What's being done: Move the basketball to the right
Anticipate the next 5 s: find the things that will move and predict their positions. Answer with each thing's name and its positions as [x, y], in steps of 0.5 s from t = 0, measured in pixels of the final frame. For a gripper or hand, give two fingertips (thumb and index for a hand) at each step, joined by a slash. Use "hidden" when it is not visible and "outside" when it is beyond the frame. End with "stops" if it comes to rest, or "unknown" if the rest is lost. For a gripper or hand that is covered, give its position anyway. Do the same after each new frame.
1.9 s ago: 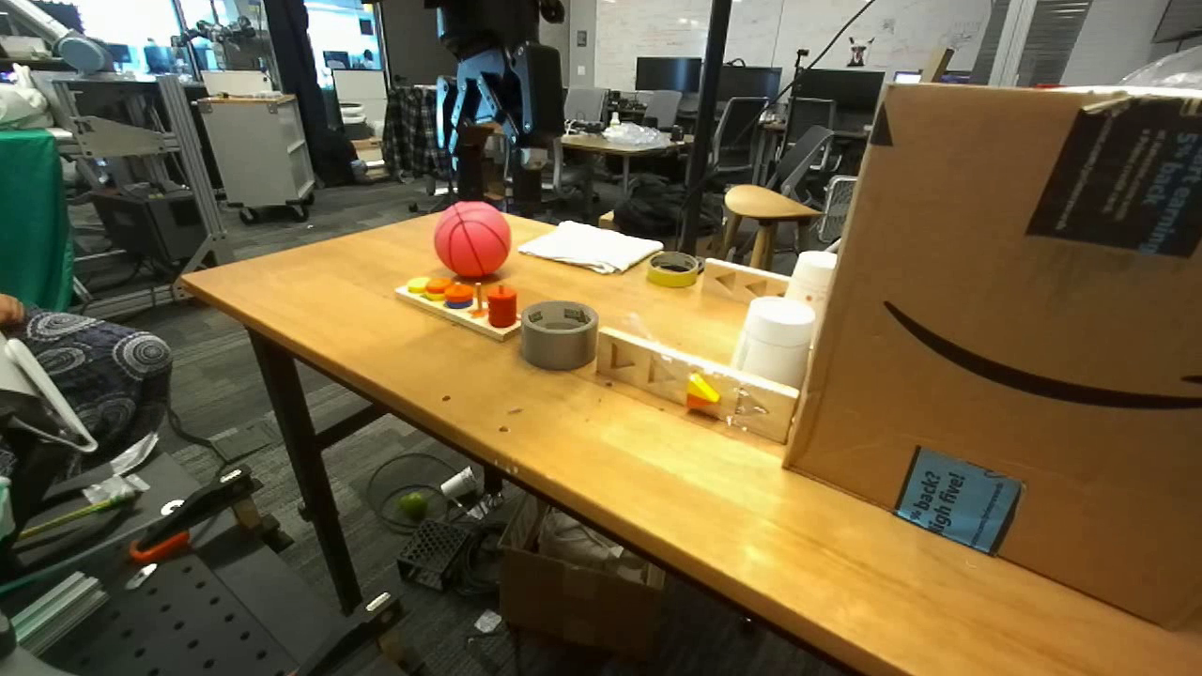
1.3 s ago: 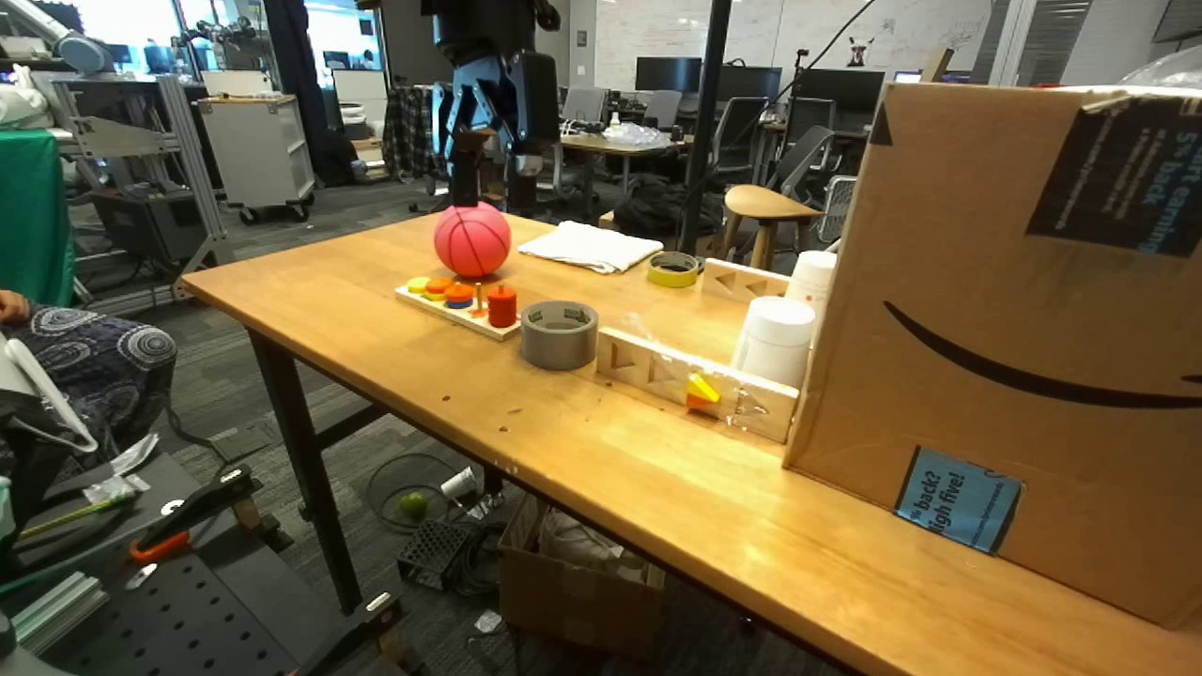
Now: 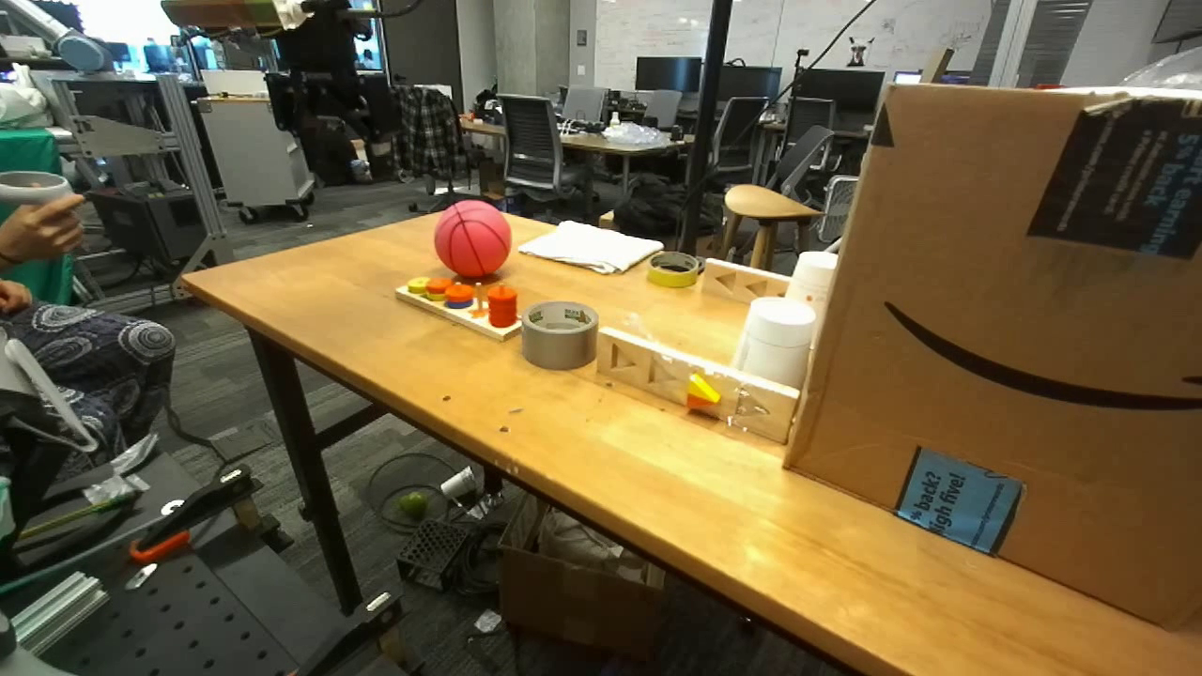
pink basketball: [471, 240] [471, 240] [471, 240] [471, 240] [478, 242] [504, 246] [530, 251] [535, 251] [538, 250] [518, 243] [472, 229]
hand on the right: [81, 197]/[83, 223] [153, 202]/[152, 227] [216, 213]/[211, 236] [221, 247]/[216, 264] [169, 282]/[163, 296] [121, 296]/[106, 315] [72, 310]/[49, 334] [69, 263]/[51, 287] [73, 207]/[62, 231] [92, 187]/[86, 211] [129, 211]/[125, 234]
hand on the left: [15, 310]/[30, 300] outside outside outside [47, 310]/[64, 300] outside outside outside outside [24, 314]/[43, 306] outside
gripper: [380, 176]/[322, 172] [366, 183]/[309, 177] [355, 162]/[299, 156] [389, 162]/[337, 158] [449, 198]/[401, 196] [490, 205]/[444, 205] [597, 205]/[548, 219] [639, 201]/[591, 225] [625, 142]/[582, 180] [507, 124]/[466, 154] [390, 174]/[343, 189]

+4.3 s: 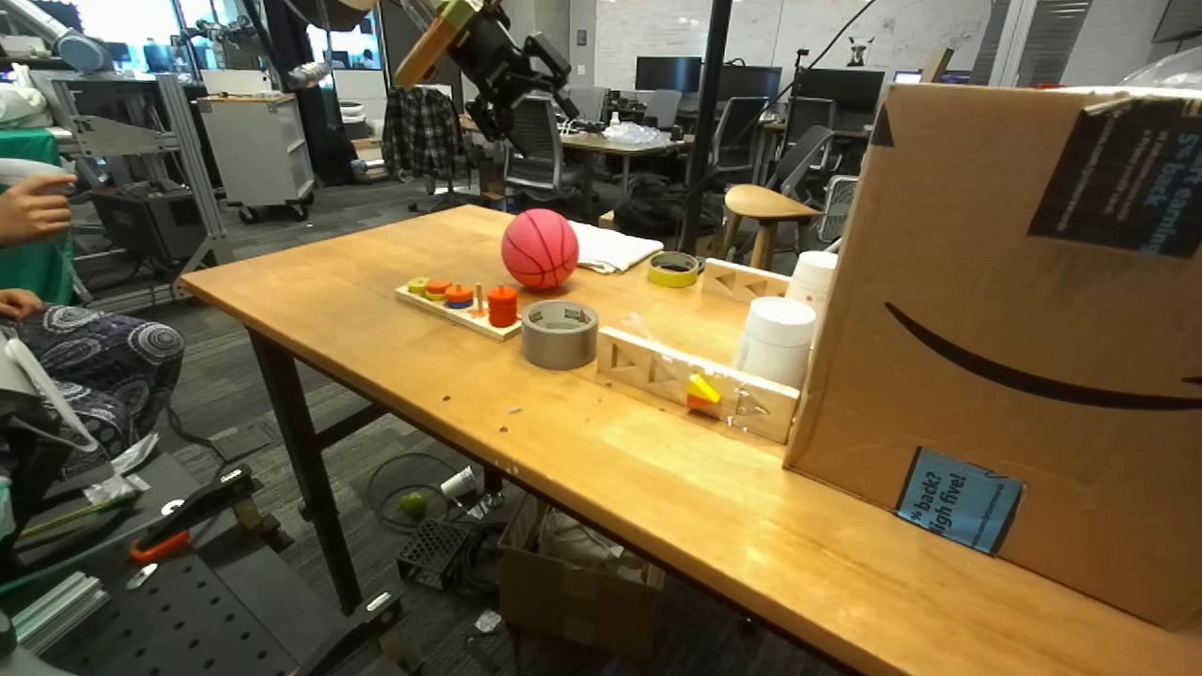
pink basketball: [539, 250] [493, 236] [447, 222] [440, 218] [470, 220] [490, 225] [496, 230] [499, 229] [497, 221] [496, 223] [502, 232]
hand on the right: [75, 177]/[68, 201] [112, 200]/[107, 223] [148, 223]/[147, 246] [155, 223]/[151, 244] [159, 226]/[156, 247] [185, 244]/[183, 264] [224, 269]/[225, 288] [250, 290]/[254, 308] [263, 308]/[267, 326] [241, 329]/[239, 345] [180, 343]/[165, 361]
hand on the left: [24, 314]/[43, 306] outside outside outside outside outside outside outside outside outside [52, 314]/[73, 307]
gripper: [574, 117]/[532, 154] [435, 151]/[391, 172] [367, 192]/[316, 204] [349, 208]/[294, 220] [335, 209]/[278, 220] [353, 204]/[297, 216] [367, 200]/[314, 212] [408, 195]/[360, 208] [452, 210]/[407, 224] [485, 199]/[442, 215] [553, 206]/[511, 224]

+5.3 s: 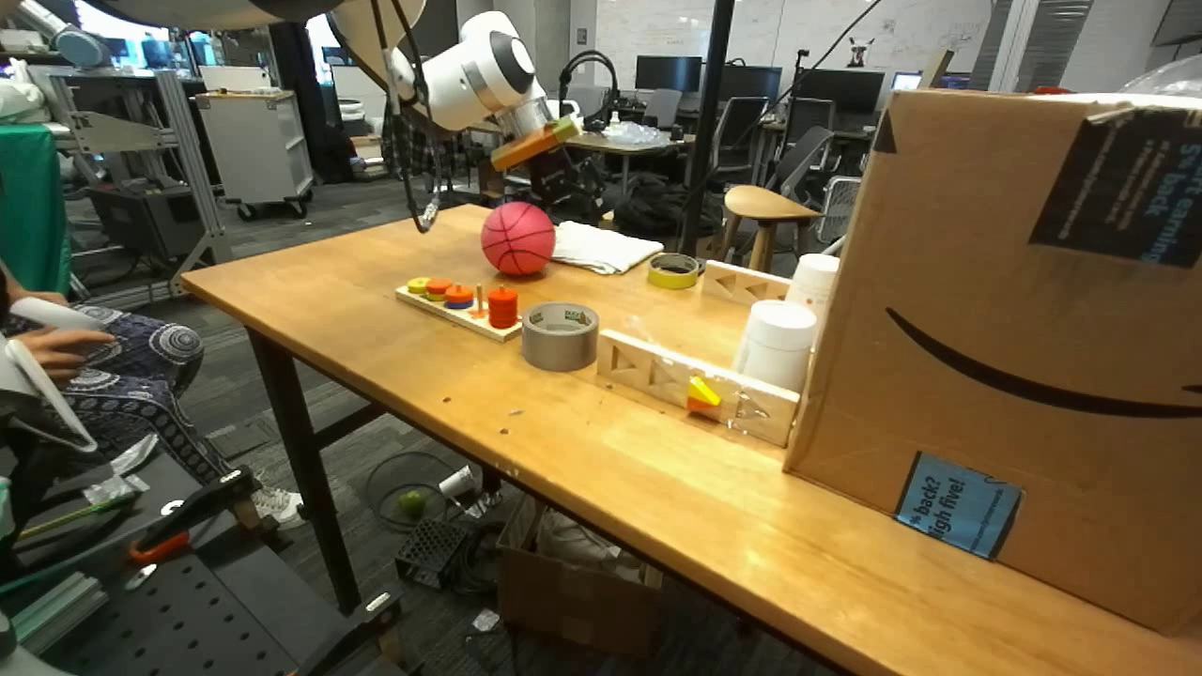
pink basketball: [518, 238] [568, 248] [610, 250] [617, 253] [631, 253] [631, 253] [629, 252] [631, 253] [633, 253] [644, 257] [697, 276]
hand on the right: [115, 336]/[85, 361] [50, 261]/[22, 282] [43, 203]/[38, 231] [57, 224]/[50, 249] [84, 249]/[78, 274] [132, 264]/[124, 288] [176, 295]/[167, 318] [179, 313]/[169, 340] [142, 335]/[125, 363] [90, 342]/[66, 368] outside
gripper: [601, 219]/[557, 239] [687, 186]/[641, 218] [654, 149]/[607, 184] [535, 158]/[489, 183] [507, 195]/[459, 216] [504, 200]/[456, 220] [514, 203]/[467, 222] [543, 208]/[498, 226] [568, 223]/[524, 240] [613, 234]/[568, 252] [734, 216]/[681, 246]

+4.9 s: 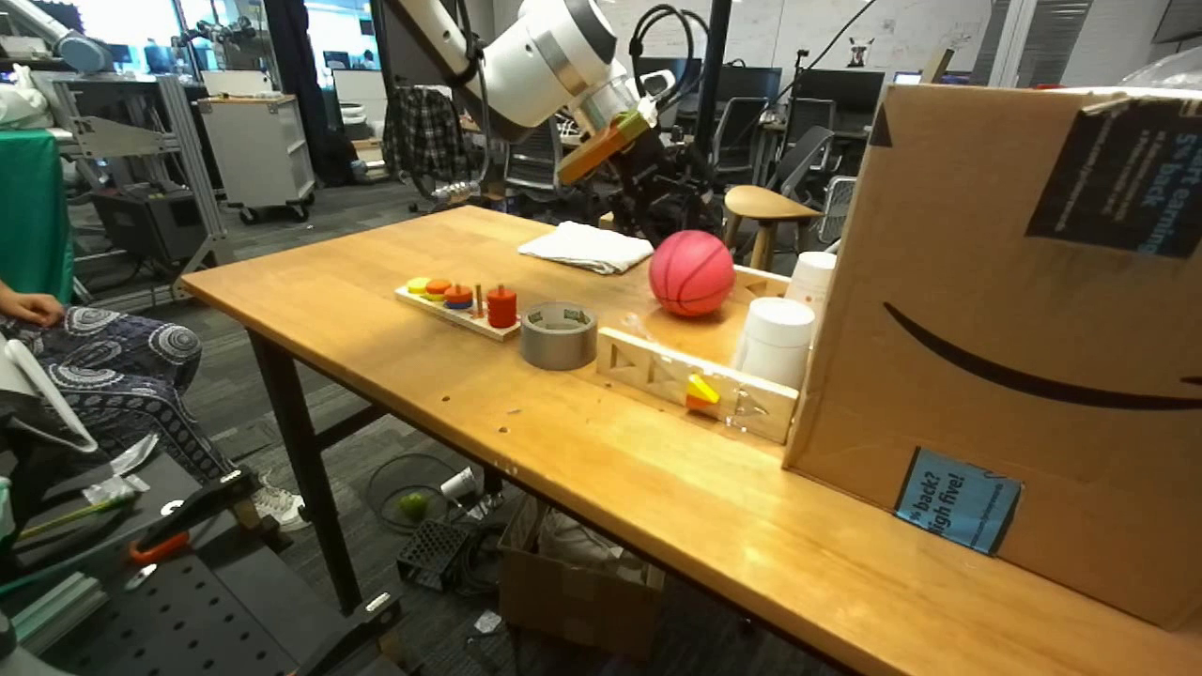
pink basketball: [691, 274] [732, 290] [744, 291] [744, 288] stops
hand on the right: outside outside outside outside outside [139, 314]/[124, 338] [111, 330]/[93, 353] [69, 354]/[47, 377] outside outside outside
gripper: [713, 219]/[662, 247] [760, 209]/[701, 247] [649, 209]/[599, 245] [588, 215]/[540, 248] [544, 218]/[496, 246] [542, 224]/[495, 248] [586, 218]/[540, 240] [643, 233]/[596, 255] [689, 238]/[640, 259] [711, 261]/[659, 280] [739, 280]/[683, 298]

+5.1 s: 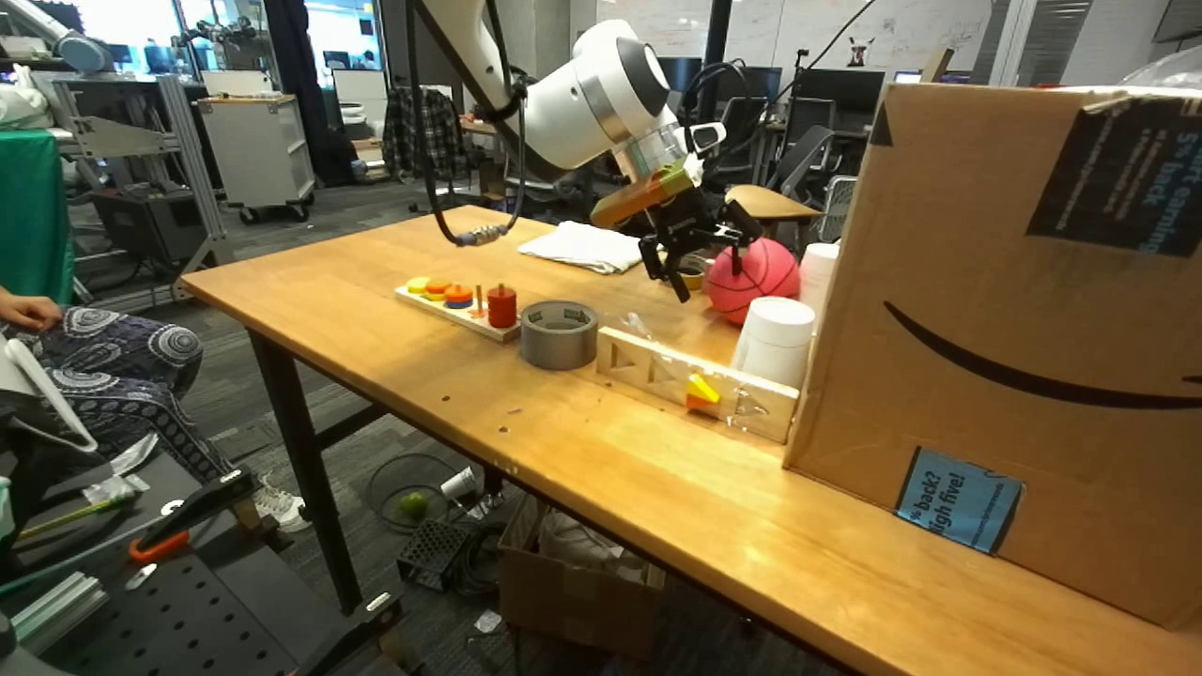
pink basketball: [751, 284] [758, 285] [747, 278] [729, 275] [725, 274] [726, 274] [728, 276] [756, 286] [772, 297] [731, 298] [691, 298]
plastic-wrapped wooden board: [697, 383] [697, 383] [697, 383] [697, 383] [697, 383] [697, 383] [697, 383] [697, 383] [693, 387] [684, 395] [674, 404]
large cardboard box: [1014, 338] [1014, 338] [1014, 338] [1014, 338] [1014, 338] [1014, 338] [1014, 338] [1014, 338] [1019, 339] [1031, 342] [1043, 344]
hand on the right: outside outside outside [62, 252]/[43, 278] [125, 297]/[106, 323] [118, 356]/[92, 384] [56, 400]/[38, 421] outside outside outside outside
gripper: [745, 282]/[689, 300] [776, 295]/[714, 313] [768, 270]/[706, 290] [690, 205]/[634, 227] [608, 185]/[558, 207] [611, 210]/[563, 229] [663, 245]/[614, 260] [721, 272]/[667, 284] [853, 266]/[777, 294] [862, 257]/[775, 300] [803, 240]/[722, 283]

